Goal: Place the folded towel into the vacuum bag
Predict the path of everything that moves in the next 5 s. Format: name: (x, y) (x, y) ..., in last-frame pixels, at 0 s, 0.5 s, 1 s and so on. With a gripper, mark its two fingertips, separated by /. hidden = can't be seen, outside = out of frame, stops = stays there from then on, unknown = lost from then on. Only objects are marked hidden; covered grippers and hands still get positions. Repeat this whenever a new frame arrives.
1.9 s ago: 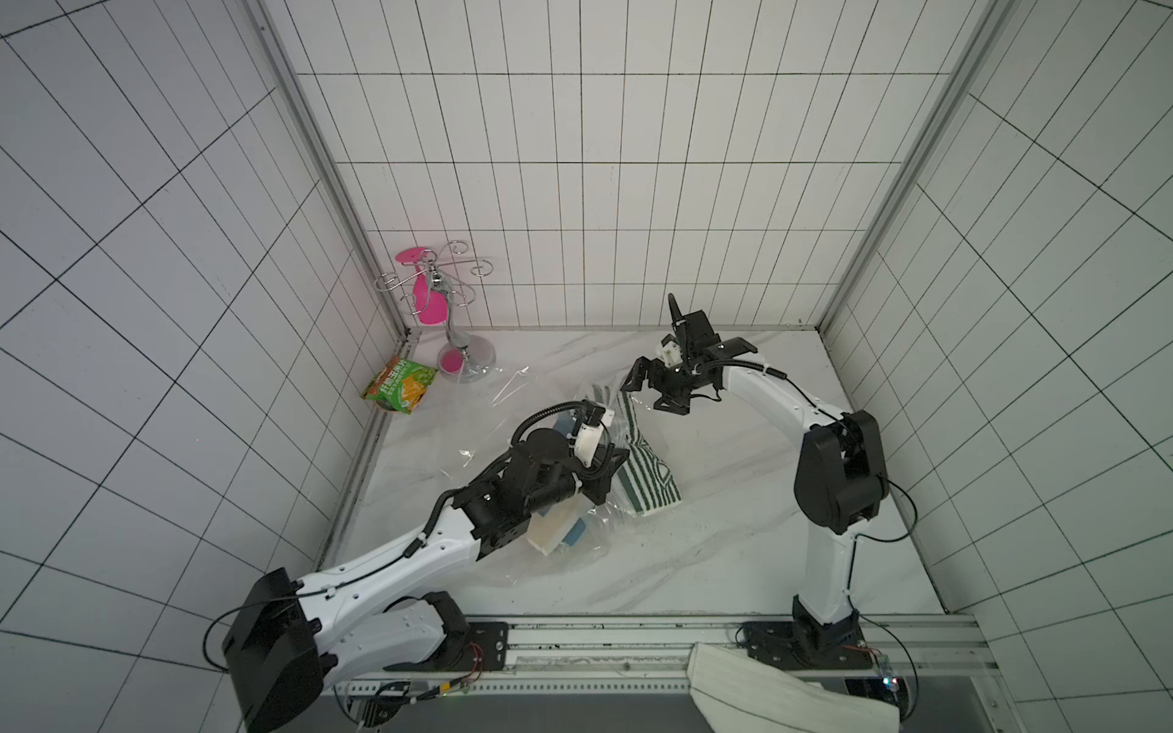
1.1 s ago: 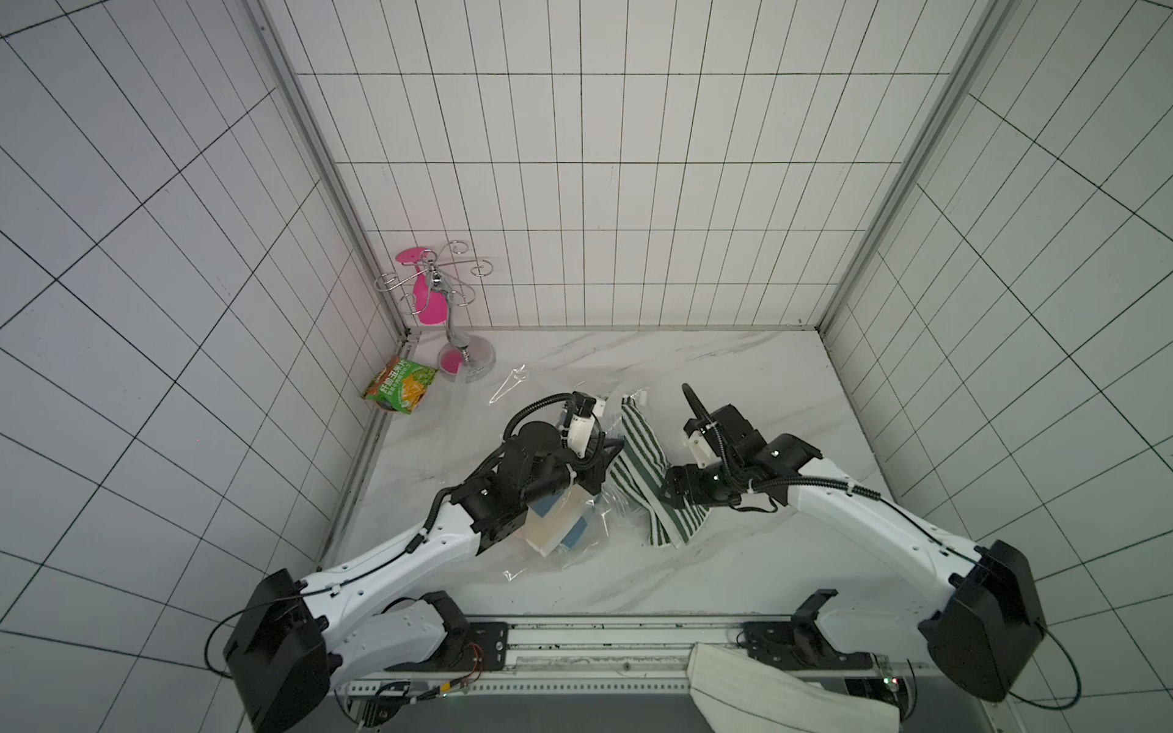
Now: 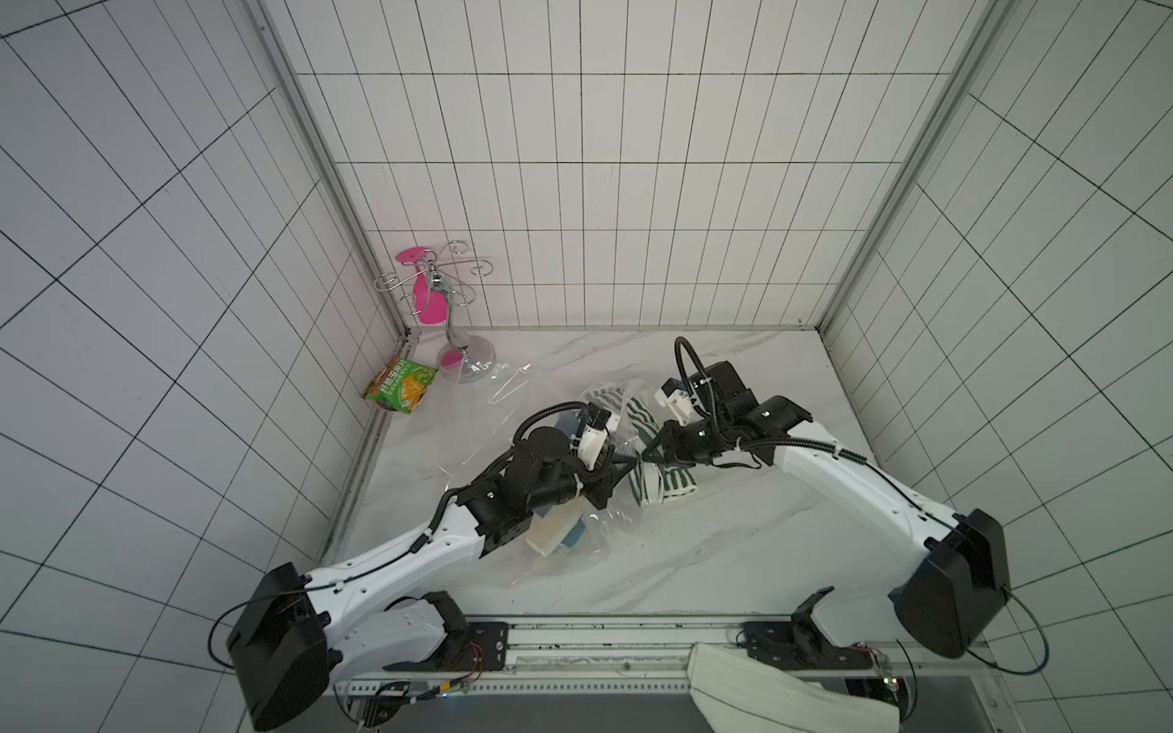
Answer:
green and white striped towel: (647, 449) (612, 454) (572, 465) (566, 469) (568, 470) (577, 475) (582, 478) (586, 479) (614, 482) stops
clear plastic vacuum bag: (544, 467) (546, 469) (550, 471) (552, 473) (554, 475) (559, 476) (570, 478) (576, 479) (609, 480) stops
blue folded towel: (570, 480) (568, 482) (561, 489) (561, 493) (559, 495) (557, 497) (559, 497) (564, 497) (590, 498) stops
beige folded towel: (555, 500) (554, 503) (548, 511) (546, 515) (544, 515) (543, 517) (544, 517) (550, 517) (579, 517) stops
robot's left gripper: (635, 462)/(636, 462) (633, 453)/(633, 454) (621, 445)/(621, 445) (615, 444)/(616, 444) (621, 448)/(622, 448) (622, 459)/(622, 459) (637, 477)/(638, 478) (623, 458)/(624, 458) (665, 470)/(666, 471) (666, 482)/(681, 486) (666, 476)/(688, 484)
robot's right gripper: (644, 458)/(646, 458) (602, 468)/(604, 469) (571, 457)/(577, 464) (602, 477)/(618, 490) (619, 478)/(633, 487) (626, 473)/(644, 486) (674, 484)/(697, 502) (652, 485)/(652, 485) (670, 459)/(670, 459) (704, 445)/(711, 475) (711, 435)/(711, 463)

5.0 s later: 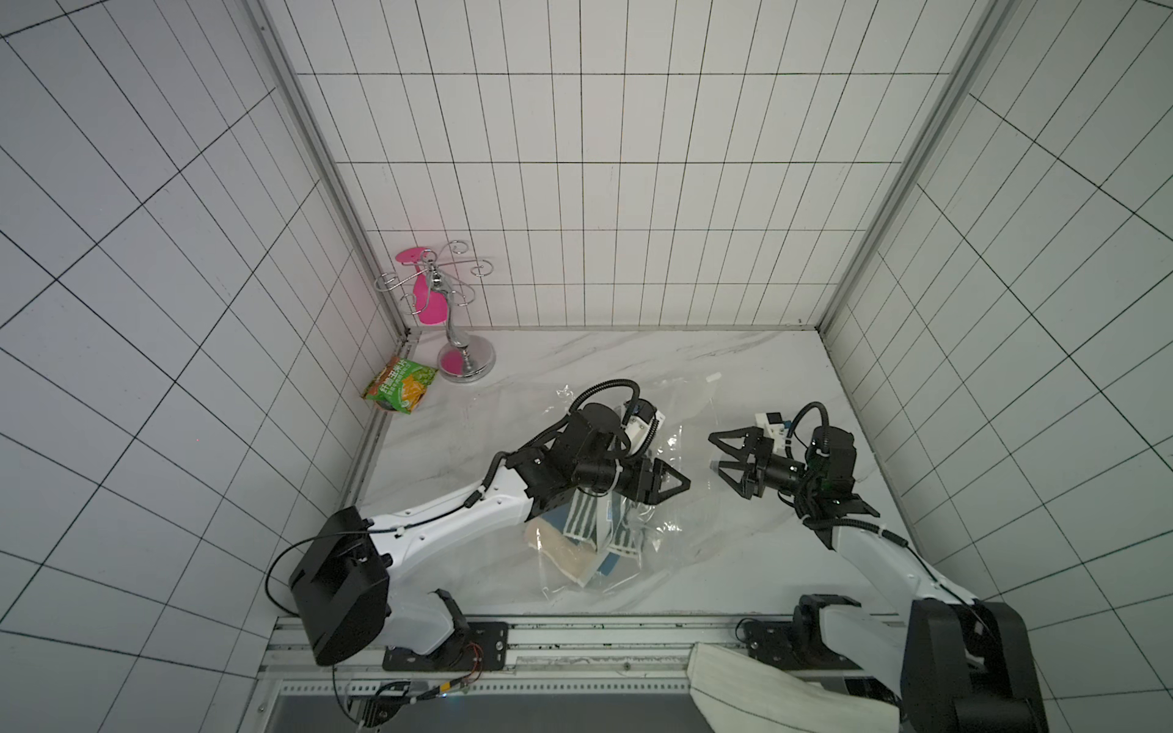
green and white striped towel: (616, 482) (616, 480) (616, 480) (616, 480) (616, 480) (616, 479) (616, 477) (617, 478) (618, 478) (618, 478) (629, 442)
clear plastic vacuum bag: (612, 480) (616, 480) (616, 480) (616, 480) (616, 480) (614, 480) (616, 480) (615, 480) (614, 480) (616, 480) (627, 449)
blue folded towel: (590, 498) (590, 498) (590, 498) (590, 498) (590, 498) (591, 498) (594, 497) (594, 497) (594, 497) (596, 495) (618, 471)
beige folded towel: (579, 517) (579, 517) (579, 517) (579, 517) (579, 517) (580, 516) (585, 515) (585, 515) (585, 515) (586, 513) (610, 487)
robot's left gripper: (666, 476)/(688, 484) (656, 448)/(669, 452) (654, 474)/(663, 475) (642, 453)/(652, 455) (639, 468)/(649, 469) (621, 462)/(632, 462) (644, 438)/(656, 440) (689, 470)/(700, 473) (677, 486)/(689, 488) (661, 473)/(673, 475) (587, 417)/(599, 417)
robot's right gripper: (711, 435)/(711, 463) (710, 437)/(714, 465) (723, 450)/(741, 480) (693, 462)/(703, 469) (699, 415)/(724, 428) (699, 465)/(713, 478) (733, 443)/(757, 474) (730, 430)/(733, 463) (705, 442)/(711, 472) (688, 461)/(690, 464) (682, 398)/(682, 398)

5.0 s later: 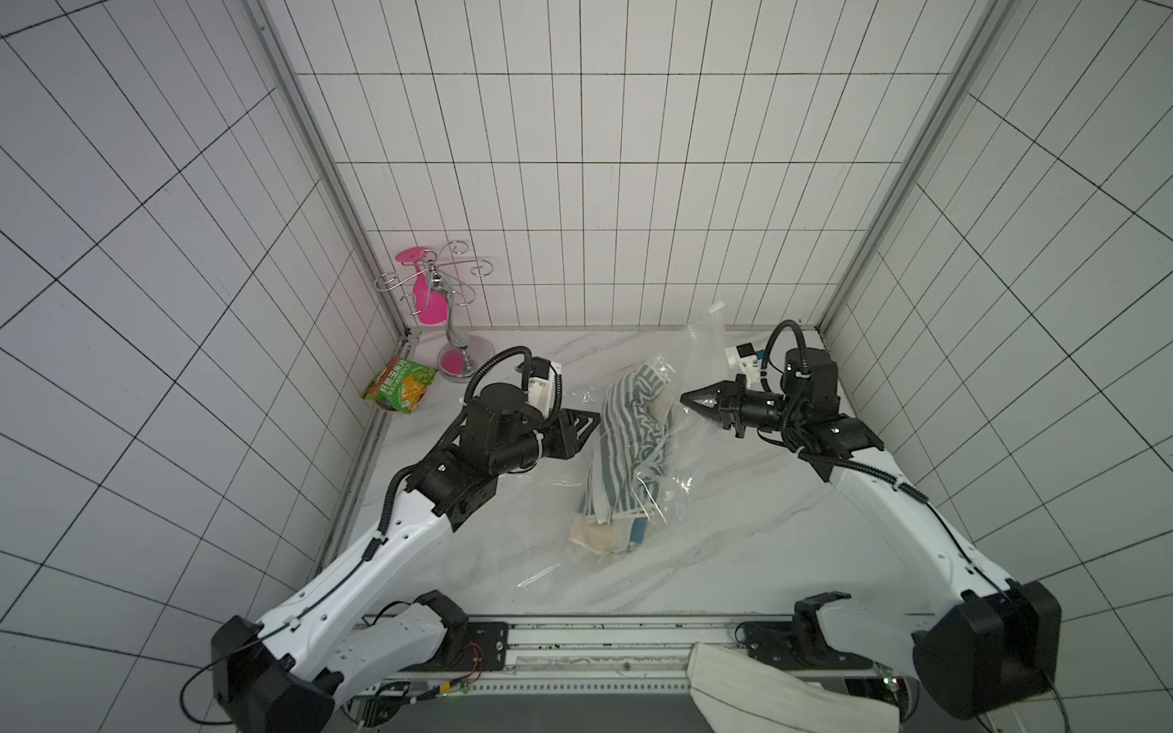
green and white striped towel: (629, 442) (676, 464) (629, 468) (620, 469) (620, 470) (612, 467) (647, 447) (619, 427) stops
clear plastic vacuum bag: (627, 449) (674, 460) (642, 469) (641, 475) (643, 478) (627, 473) (645, 453) (614, 427) (618, 427) stops
blue folded towel: (618, 471) (647, 471) (598, 479) (589, 481) (590, 482) (590, 476) (627, 436) (603, 418) stops
beige folded towel: (610, 487) (640, 486) (589, 492) (582, 494) (585, 495) (585, 489) (618, 449) (599, 425) stops
robot's left gripper: (587, 417)/(599, 417) (593, 428)/(604, 427) (562, 460)/(573, 457) (581, 455)/(603, 456) (534, 537)/(553, 531) (522, 522)/(541, 514) (554, 460)/(572, 454) (549, 419)/(570, 412) (534, 521)/(564, 511) (553, 542)/(577, 520) (574, 523)/(576, 520)
robot's right gripper: (682, 398)/(682, 398) (736, 454)/(737, 455) (668, 468)/(668, 469) (702, 482)/(719, 504) (705, 443)/(729, 451) (639, 451)/(653, 457) (659, 462)/(669, 473) (630, 452)/(645, 468) (727, 440)/(750, 460) (750, 436)/(772, 459) (774, 442)/(794, 467)

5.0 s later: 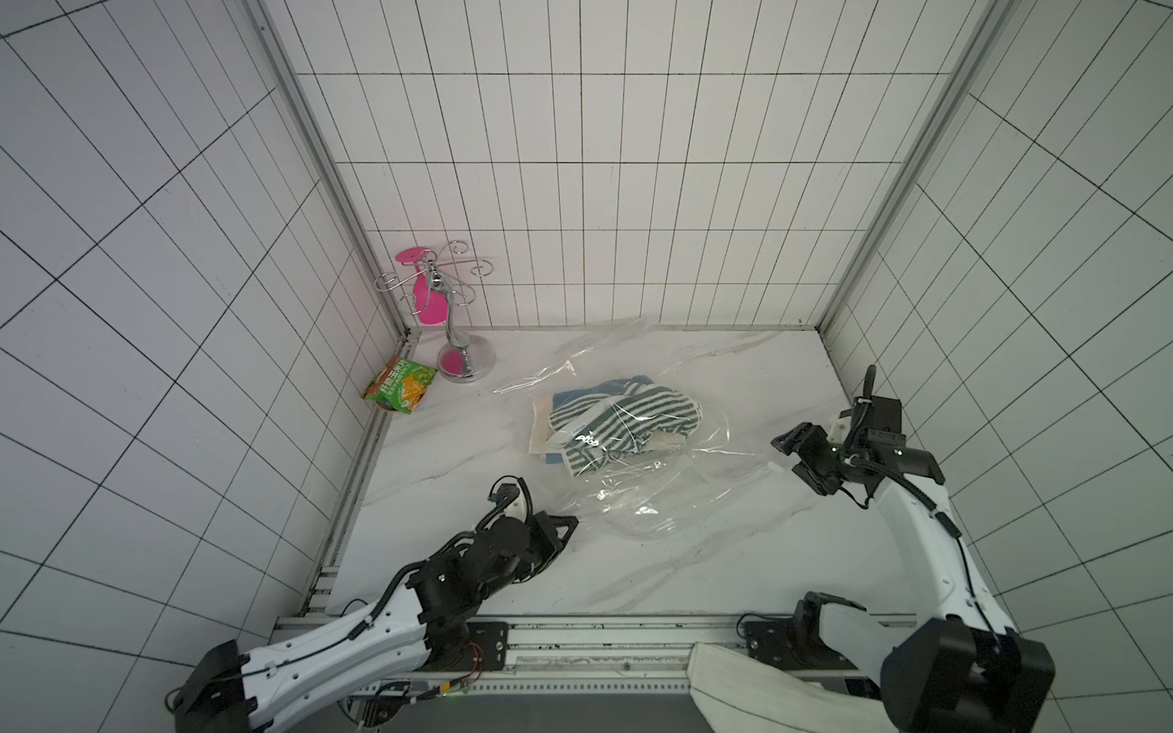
green and white striped towel: (623, 425) (609, 443) (607, 443) (614, 442) (623, 431) (626, 426) (624, 421) (614, 421) (608, 434) (592, 441) (588, 442)
clear plastic vacuum bag: (623, 432) (621, 458) (618, 460) (619, 456) (633, 448) (639, 444) (636, 435) (630, 423) (620, 443) (602, 440) (598, 438)
robot's left gripper: (574, 523)/(576, 520) (520, 555)/(520, 554) (486, 502)/(519, 489) (564, 418)/(597, 427) (641, 457)/(672, 512) (645, 514)/(667, 571) (612, 491)/(617, 501) (566, 454)/(566, 455) (537, 449)/(538, 450) (511, 425)/(512, 425) (511, 415)/(512, 416)
robot's right gripper: (774, 442)/(794, 467) (735, 443)/(761, 467) (718, 479)/(732, 495) (717, 447)/(717, 448) (735, 409)/(735, 410) (737, 399)/(736, 400) (737, 395)/(737, 395) (742, 395)/(739, 408) (751, 441)/(763, 451) (726, 482)/(741, 475) (669, 521)/(681, 492)

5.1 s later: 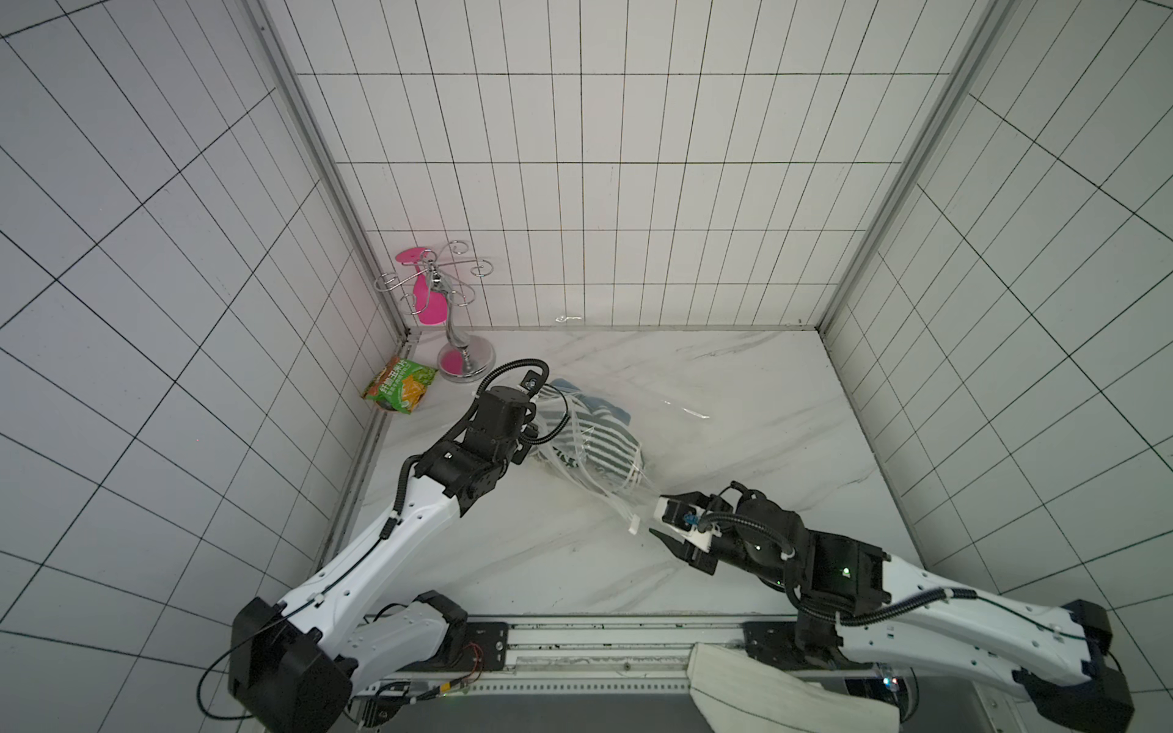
robot's left gripper: (511, 415)/(512, 416) (511, 416)/(512, 416) (516, 387)/(539, 402) (616, 442)/(635, 475) (651, 457)/(670, 494) (663, 454)/(675, 478) (669, 464)/(672, 469) (635, 462)/(637, 467) (644, 483)/(645, 488) (646, 494)/(647, 499) (653, 493)/(654, 499)
robot's right gripper: (652, 527)/(663, 497) (634, 507)/(634, 507) (662, 479)/(663, 478) (660, 476)/(660, 476) (657, 476)/(658, 476) (655, 477)/(655, 477) (658, 476)/(658, 476) (667, 478)/(672, 465) (647, 503)/(652, 489) (643, 508)/(646, 496) (663, 496)/(663, 496)

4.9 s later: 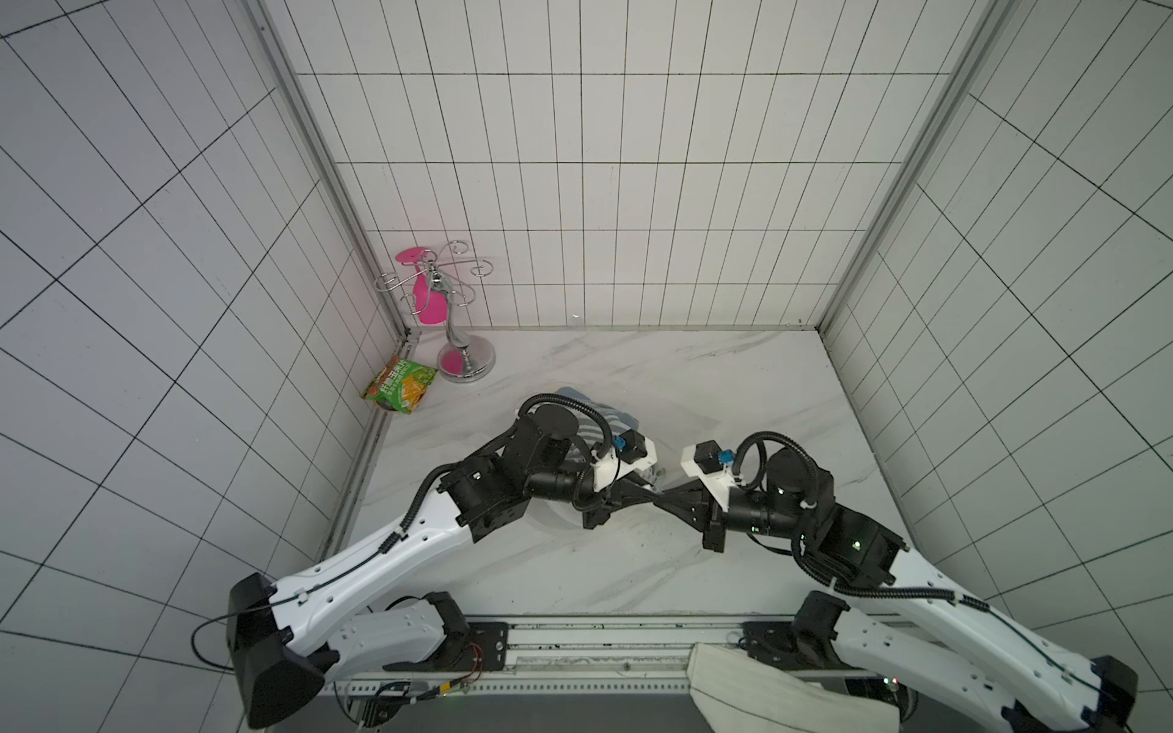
clear plastic vacuum bag: (598, 447) (605, 451) (613, 454) (621, 458) stops
robot's left gripper: (653, 490)/(654, 496) (648, 498)/(649, 503) (619, 489)/(620, 494) (590, 475)/(592, 480) (620, 483)/(622, 489) (669, 477)/(671, 482) (676, 482)/(679, 487) stops
robot's right gripper: (655, 496)/(656, 495) (672, 499)/(672, 498) (698, 481)/(698, 481) (702, 458)/(702, 458) (698, 462)/(698, 462) (699, 468)/(699, 467) (700, 472)/(700, 471) (700, 474)/(700, 473) (701, 477)/(701, 476) (704, 479)/(705, 479) (695, 491)/(695, 491)

